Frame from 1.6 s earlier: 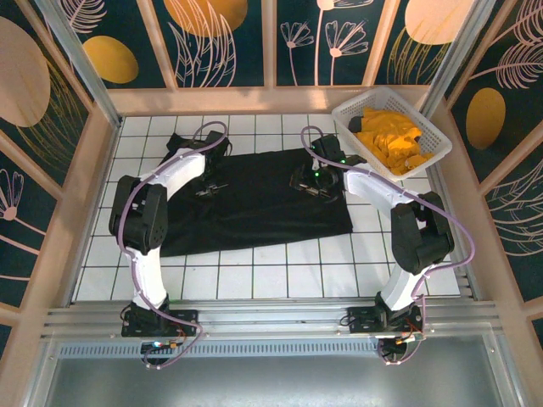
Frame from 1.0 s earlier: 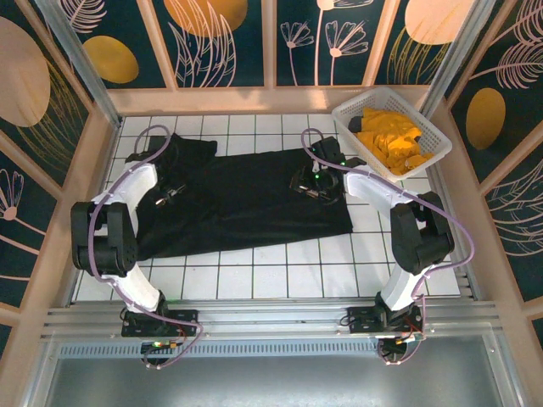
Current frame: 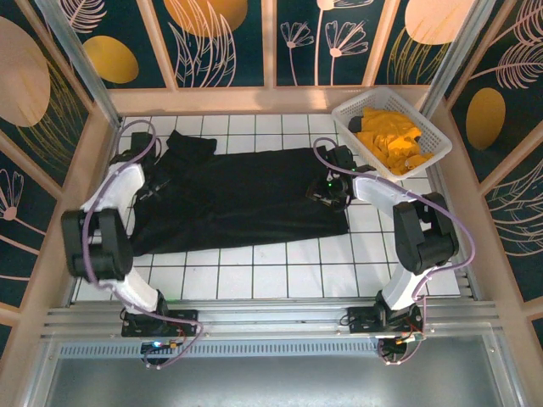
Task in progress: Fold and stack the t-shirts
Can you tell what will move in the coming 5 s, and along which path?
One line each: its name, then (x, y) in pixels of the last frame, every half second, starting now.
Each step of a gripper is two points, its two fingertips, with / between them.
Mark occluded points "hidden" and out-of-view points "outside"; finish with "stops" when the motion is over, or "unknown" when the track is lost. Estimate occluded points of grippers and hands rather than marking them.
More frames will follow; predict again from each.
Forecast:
black t-shirt: (234, 197) (232, 202) (230, 207) (227, 212) stops
robot's left gripper: (147, 192)/(157, 185) (165, 228)/(166, 227) (153, 239)/(154, 238) (139, 209)/(146, 201) (150, 149)/(161, 141) (159, 148)/(171, 141) (172, 148)/(172, 147) (180, 133)/(180, 132) (177, 141)/(178, 141) stops
robot's right gripper: (312, 195)/(323, 200) (311, 199)/(322, 203) (317, 208)/(329, 212) (313, 193)/(325, 197) (297, 151)/(308, 156) (298, 152)/(310, 157) (307, 154)/(319, 159) (314, 157)/(325, 161) (319, 158)/(329, 162) (323, 163)/(323, 163) (324, 164)/(324, 164)

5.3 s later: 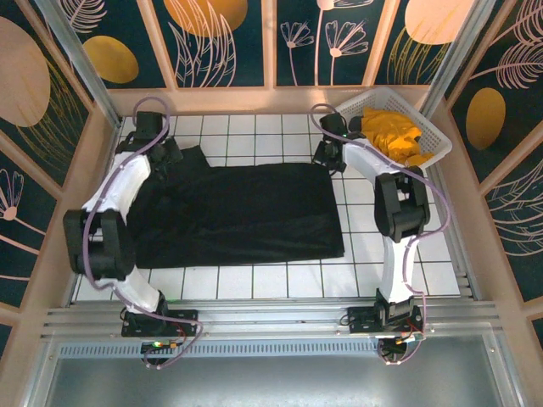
black t-shirt: (227, 214) (231, 227) (231, 230) (231, 231) (231, 232) (231, 233) (231, 233) (231, 226) (233, 195) stops
robot's left gripper: (169, 156)/(169, 155) (146, 204)/(146, 203) (145, 221)/(145, 221) (144, 235)/(144, 235) (150, 249)/(150, 249) (148, 255)/(148, 253) (152, 223)/(158, 213) (150, 215)/(153, 212) (143, 183)/(151, 175) (175, 179)/(186, 173) (188, 186)/(191, 184)
robot's right gripper: (326, 162)/(326, 162) (330, 194)/(331, 194) (335, 203)/(335, 203) (336, 210)/(336, 211) (336, 213)/(339, 214) (334, 209)/(342, 213) (316, 200)/(323, 203) (318, 192)/(324, 195) (311, 158)/(322, 162) (279, 153)/(293, 156) (277, 167)/(292, 171)

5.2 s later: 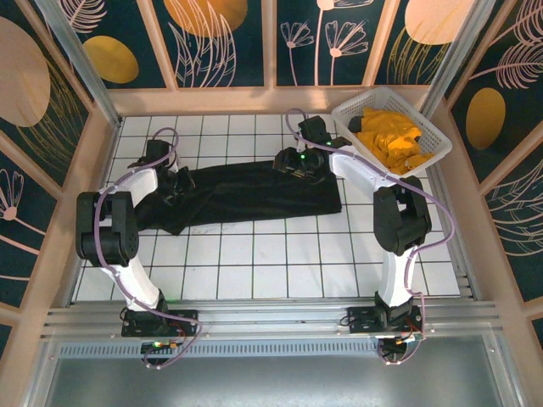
robot's left gripper: (190, 187)/(191, 187) (211, 202)/(211, 202) (224, 215)/(229, 210) (206, 193)/(214, 185) (215, 218)/(216, 218) (193, 210)/(206, 203) (149, 209)/(158, 202) (157, 217)/(161, 214) (147, 212)/(147, 211) (138, 212)/(147, 206) (202, 223)/(212, 215)
robot's right gripper: (277, 167)/(292, 171) (280, 171)/(294, 176) (288, 176)/(302, 181) (287, 175)/(300, 180) (287, 175)/(300, 180) (285, 172)/(298, 177) (295, 171)/(307, 177) (295, 171)/(307, 177) (296, 172)/(308, 178) (294, 172)/(307, 177) (294, 158)/(308, 163)

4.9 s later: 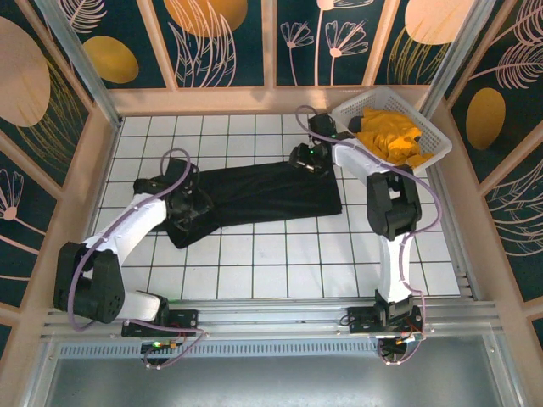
robot's left gripper: (195, 211)/(205, 205) (212, 227)/(218, 218) (212, 228)/(217, 219) (216, 221)/(216, 221) (224, 220)/(224, 219) (189, 209)/(196, 200) (150, 218)/(158, 210) (154, 222)/(161, 215) (159, 217)/(159, 216) (147, 202)/(147, 202) (144, 192)/(145, 192)
robot's right gripper: (294, 162)/(308, 167) (296, 166)/(310, 171) (297, 169)/(311, 175) (297, 169)/(311, 175) (296, 169)/(310, 174) (285, 170)/(297, 176) (272, 169)/(284, 174) stops

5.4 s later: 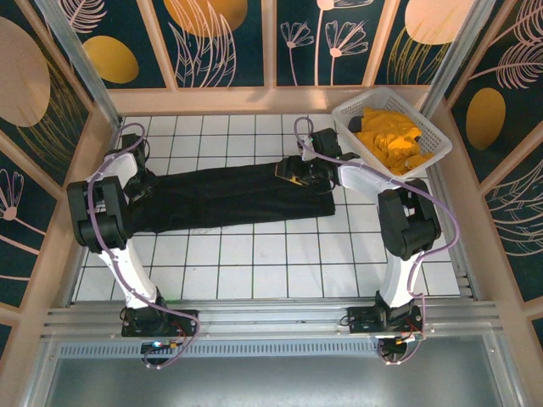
black t-shirt: (227, 196) (226, 195) (226, 195) (243, 191) (269, 194) (276, 195) (279, 196) (280, 196) (280, 197) (279, 200) (280, 190)
robot's left gripper: (143, 195)/(143, 195) (133, 190)/(144, 183) (172, 196)/(175, 191) (189, 167)/(193, 162) (272, 144)/(277, 138) (274, 141)/(284, 131) (240, 180)/(252, 173) (235, 257)/(249, 254) (240, 265)/(249, 264) (247, 277)/(248, 277) (258, 242)/(258, 242)
robot's right gripper: (277, 173)/(289, 178) (287, 178)/(298, 182) (303, 163)/(308, 164) (320, 195)/(324, 196) (288, 251)/(294, 252) (285, 244)/(299, 247) (302, 257)/(317, 259) (304, 266)/(312, 266) (305, 268)/(306, 268) (310, 276)/(310, 276) (307, 234)/(307, 234)

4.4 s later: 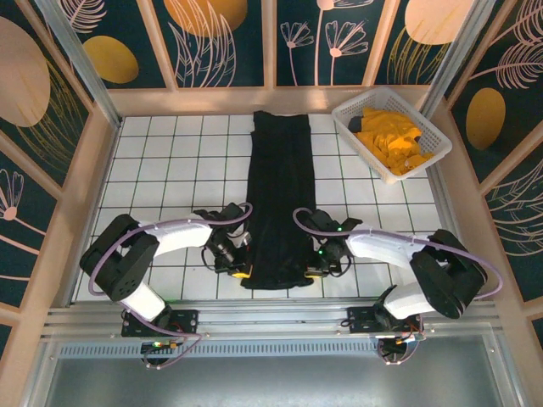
black t-shirt: (279, 202) (280, 193) (281, 174) (280, 167) (280, 166) (280, 166) (280, 166) (280, 170) (276, 184) (272, 167) (269, 161)
robot's left gripper: (247, 276)/(248, 276) (256, 259)/(256, 259) (259, 194)/(259, 194) (256, 175)/(256, 175) (237, 181)/(249, 173) (241, 215)/(252, 205) (247, 214)/(256, 205) (254, 209)/(255, 209) (247, 224)/(248, 224) (244, 182)/(244, 182) (238, 141)/(245, 128)
robot's right gripper: (309, 274)/(309, 274) (307, 252)/(308, 252) (306, 195)/(306, 195) (308, 168)/(308, 168) (312, 166)/(327, 174) (309, 203)/(324, 212) (307, 209)/(317, 217) (311, 211)/(312, 211) (312, 230)/(312, 230) (306, 183)/(307, 183) (297, 122)/(309, 134)

